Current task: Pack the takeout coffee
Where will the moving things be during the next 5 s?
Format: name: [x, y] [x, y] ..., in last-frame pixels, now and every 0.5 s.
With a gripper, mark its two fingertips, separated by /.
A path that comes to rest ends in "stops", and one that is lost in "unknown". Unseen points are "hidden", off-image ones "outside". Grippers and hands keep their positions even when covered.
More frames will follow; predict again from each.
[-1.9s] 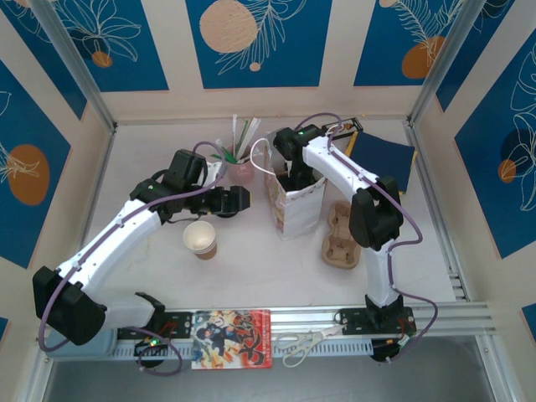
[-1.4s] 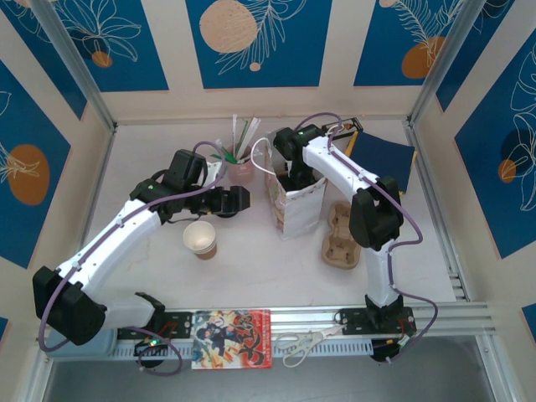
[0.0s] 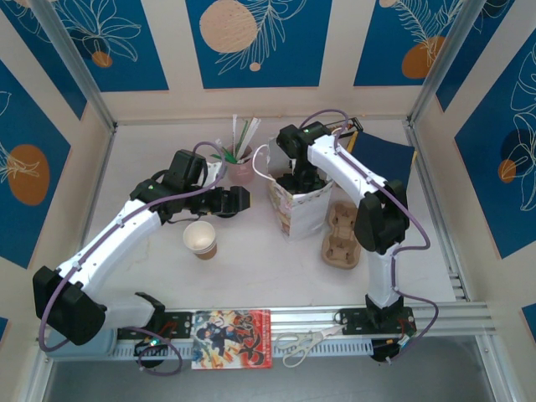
green wrapped straw: [226, 159] [226, 159] [226, 159] [226, 159] [226, 159] [226, 159] [226, 159] [227, 158] [227, 157] [218, 142] [234, 122]
robot's left gripper: [223, 206]/[248, 202] [223, 206]/[248, 203] [222, 206]/[247, 203] [214, 191]/[241, 187] [213, 156]/[228, 153] [198, 152]/[209, 150] [204, 158]/[214, 155] [209, 159]/[218, 156] [211, 153]/[212, 153] [202, 142]/[202, 142] [200, 120]/[201, 120]
robot's right gripper: [287, 205]/[315, 203] [287, 204]/[316, 203] [289, 198]/[314, 197] [289, 187]/[303, 187] [289, 172]/[304, 171] [289, 162]/[306, 161] [290, 162]/[307, 160] [290, 164]/[308, 163] [292, 166]/[309, 165] [293, 167]/[311, 166] [310, 159]/[329, 159]

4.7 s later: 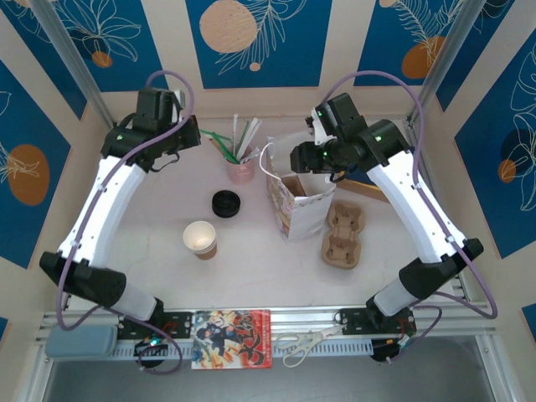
green wrapped straw: [215, 135] [247, 113] [270, 148] [292, 183] [294, 192] stops
dark blue napkin: [379, 162] [379, 162] [379, 162] [379, 162] [379, 162] [379, 162] [378, 162] [384, 157] [379, 133] [346, 140] [312, 147]
robot's left gripper: [196, 132]/[196, 132] [223, 116]/[224, 116] [273, 142]/[273, 142] [286, 151]/[299, 158] [255, 133]/[289, 145] [227, 136]/[261, 143] [227, 140]/[260, 145] [226, 142]/[260, 147] [225, 144]/[257, 148] [223, 147]/[255, 150] [218, 147]/[250, 150]
robot's right gripper: [297, 164]/[315, 163] [324, 159]/[344, 161] [350, 166]/[370, 172] [368, 165]/[388, 176] [365, 154]/[384, 165] [363, 157]/[384, 167] [370, 166]/[379, 170] [383, 158]/[384, 159] [384, 135]/[384, 136] [343, 102]/[344, 103] [298, 125]/[298, 125]

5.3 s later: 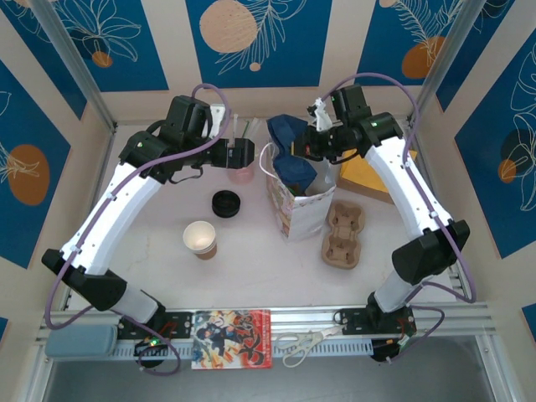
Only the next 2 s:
dark blue napkin: [291, 152] [290, 166] stops
robot's left gripper: [217, 148]/[249, 151] [214, 148]/[247, 150] [173, 154]/[205, 149] [143, 187]/[174, 183] [149, 197]/[179, 196]
robot's right gripper: [293, 152]/[294, 152] [291, 146]/[306, 149] [339, 121]/[369, 130] [366, 171]/[394, 185] [343, 188]/[372, 191]

